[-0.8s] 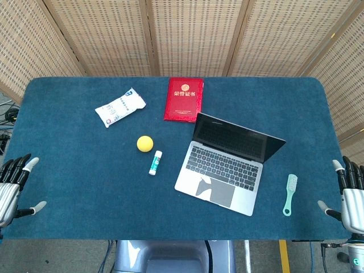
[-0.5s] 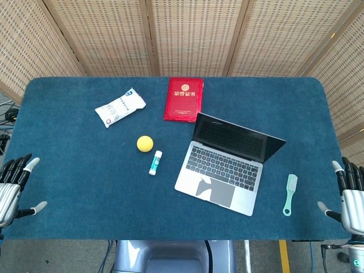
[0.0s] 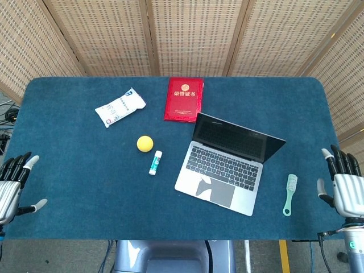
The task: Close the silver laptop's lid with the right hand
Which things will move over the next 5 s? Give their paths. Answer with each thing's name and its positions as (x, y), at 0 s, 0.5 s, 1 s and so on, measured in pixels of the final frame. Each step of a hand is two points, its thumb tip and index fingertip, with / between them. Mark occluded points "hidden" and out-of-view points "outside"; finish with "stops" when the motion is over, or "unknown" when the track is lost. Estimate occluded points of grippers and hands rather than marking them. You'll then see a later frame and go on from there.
silver laptop: (227, 163) (227, 163) (227, 163) (227, 163) (226, 166) (222, 173) (220, 178) stops
right robot hand: (320, 180)/(322, 150) (316, 134)/(306, 110) (286, 138)/(277, 121) (267, 142)/(258, 129) (263, 149)/(254, 136) (257, 164)/(246, 152) (251, 180)/(240, 171) (249, 193)/(237, 183) (250, 202)/(236, 190) (249, 208)/(236, 197) (249, 210)/(236, 198)

